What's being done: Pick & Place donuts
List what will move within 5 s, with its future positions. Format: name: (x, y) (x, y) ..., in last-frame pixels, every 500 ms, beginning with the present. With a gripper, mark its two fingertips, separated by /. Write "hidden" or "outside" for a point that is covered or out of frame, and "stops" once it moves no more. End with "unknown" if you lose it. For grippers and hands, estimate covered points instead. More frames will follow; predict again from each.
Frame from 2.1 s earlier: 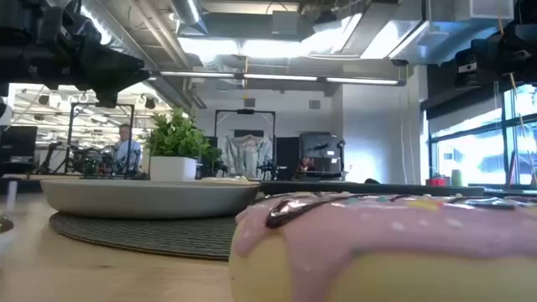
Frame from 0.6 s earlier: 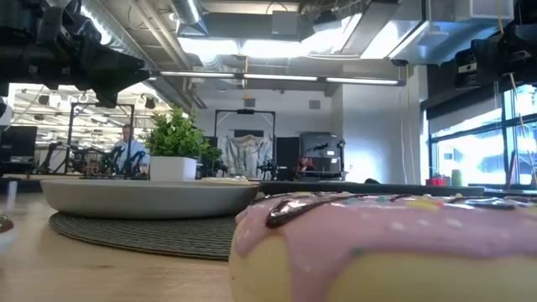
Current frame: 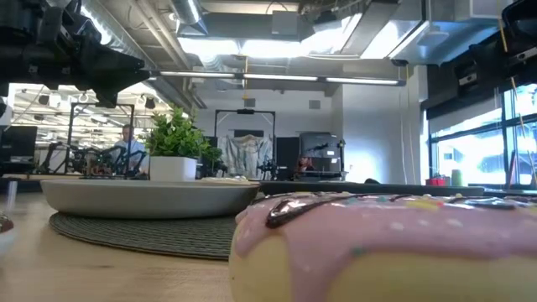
dark frosted donut: hidden hidden hidden hidden hidden hidden hidden hidden (408, 118) (358, 174) (354, 182)
robot's right gripper: (518, 25)/(473, 49) (519, 21)/(461, 57) (473, 22)/(436, 52) (424, 80)/(415, 101) (476, 147)/(480, 153) (529, 194)/(531, 192) (535, 203)/(535, 201) (535, 199)/(535, 199) (402, 117)/(402, 117) (358, 171)/(357, 171) (351, 179)/(351, 179)

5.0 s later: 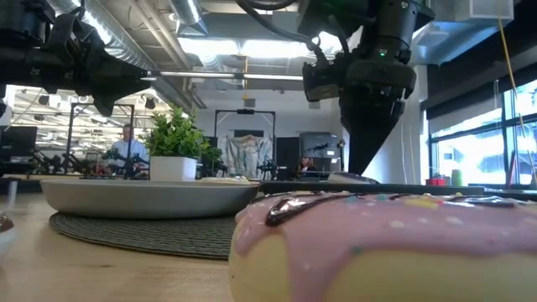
white frosted donut: (224, 185) (224, 185) (224, 185) (224, 185) (219, 185) (212, 179) (206, 143) (177, 141) (159, 172) (154, 178) (148, 182)
light grey plate: (150, 199) (150, 199) (150, 199) (150, 199) (147, 199) (140, 199) stops
robot's left gripper: (150, 84)/(147, 75) (150, 77)/(146, 67) (182, 71)/(181, 65) (235, 146)/(235, 146) (231, 181)/(231, 184) (227, 183)/(227, 185) (223, 132)/(223, 132) (185, 143)/(185, 143) (185, 162)/(185, 162) (180, 170)/(180, 170) (173, 171)/(173, 171)
robot's right gripper: (351, 179)/(351, 179) (354, 165)/(354, 167) (402, 117)/(402, 123) (402, 103)/(401, 112) (403, 103)/(401, 112) (403, 104)/(401, 112) (404, 105)/(402, 114) (405, 106)/(403, 114) (405, 105)/(403, 113) (407, 105)/(405, 114) (411, 104)/(409, 113)

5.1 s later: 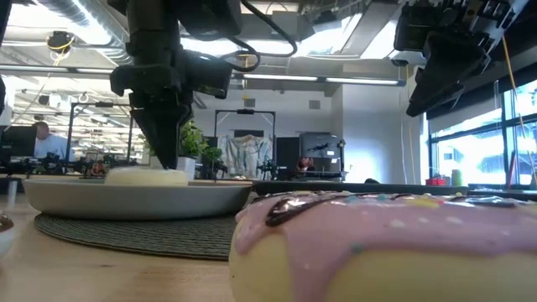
green frosted donut: hidden hidden hidden hidden hidden hidden hidden (294, 152) (261, 144) (227, 159) (216, 174)
light grey plate: (138, 199) (138, 199) (138, 199) (138, 199) (138, 199) (144, 198) stops
black plate: (368, 201) (368, 201) (368, 201) (368, 201) (368, 201) (361, 200) (356, 200) stops
robot's left gripper: (173, 171)/(172, 171) (201, 138)/(200, 136) (306, 119)/(309, 115) (323, 160)/(330, 159) (325, 170)/(330, 173) (321, 182)/(326, 187) (319, 184)/(320, 185) (316, 152)/(316, 152) (248, 102)/(248, 102) (221, 134)/(221, 134) (212, 154)/(212, 155)

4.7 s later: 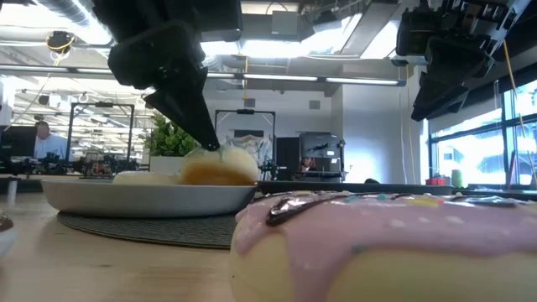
green frosted donut: (219, 172) (214, 175) (213, 185) stops
chocolate frosted donut: hidden hidden hidden hidden hidden hidden hidden hidden hidden (200, 29) (248, 39)
robot's left gripper: (216, 147)/(216, 147) (210, 156)/(210, 157) (209, 150)/(209, 150) (233, 92)/(237, 80) (186, 66)/(177, 41) outside outside outside outside (104, 80)/(105, 79) (243, 51)/(243, 50)
robot's right gripper: (415, 108)/(413, 118) (415, 108)/(413, 118) (416, 108)/(413, 117) (389, 94)/(385, 102) (377, 61)/(370, 70) (373, 29)/(362, 43) (361, 28)/(351, 43) (362, 28)/(351, 43) (362, 29)/(352, 43) outside outside

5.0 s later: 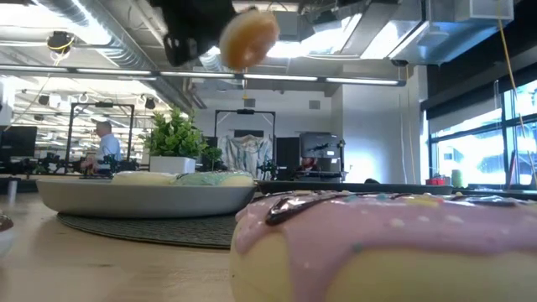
chocolate frosted donut: (248, 39) (238, 35) (234, 31) (238, 25) (242, 28) (259, 49) (340, 153) (376, 187) (380, 190) stops
robot's left gripper: (243, 51)/(243, 50) (232, 50)/(232, 50) (230, 46)/(230, 45) (240, 29)/(240, 28) (243, 26)/(243, 22) (230, 33)/(225, 9) (227, 25)/(223, 2) (222, 19)/outside (220, 17)/outside (231, 5)/outside (337, 45)/outside
robot's right gripper: outside outside/(256, 1) (253, 5)/(240, 7) (253, 11)/(240, 11) (247, 12)/(246, 12) (261, 22)/(260, 22) (351, 145)/(351, 145) (380, 177)/(379, 177) (386, 183)/(380, 178) (388, 110)/(377, 111) (416, 82)/(399, 87)

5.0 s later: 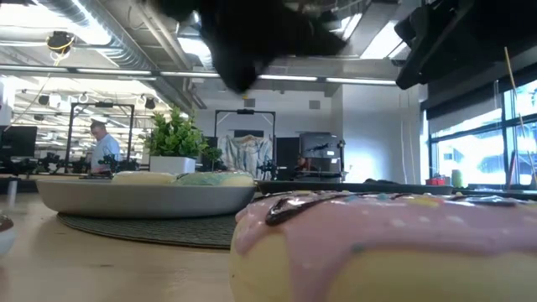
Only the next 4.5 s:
pink frosted donut: (398, 258) (398, 258) (403, 250) (292, 204) (151, 148) (116, 158) (110, 175) (107, 180) stops
robot's left gripper: (337, 45)/outside (339, 204)/(341, 186) (333, 208)/(333, 203) (236, 21)/(235, 20) (137, 94)/(137, 94) (122, 144)/(122, 144) (113, 160)/(112, 159) (102, 153)/(98, 147) outside outside
robot's right gripper: (416, 82)/(399, 87) (408, 80)/(393, 85) (409, 81)/(393, 85) (410, 83)/(395, 87) (400, 82)/(388, 84) (401, 81)/(388, 84) (401, 82)/(388, 84) (401, 82)/(388, 85) (401, 82)/(388, 84) (398, 76)/(386, 80)

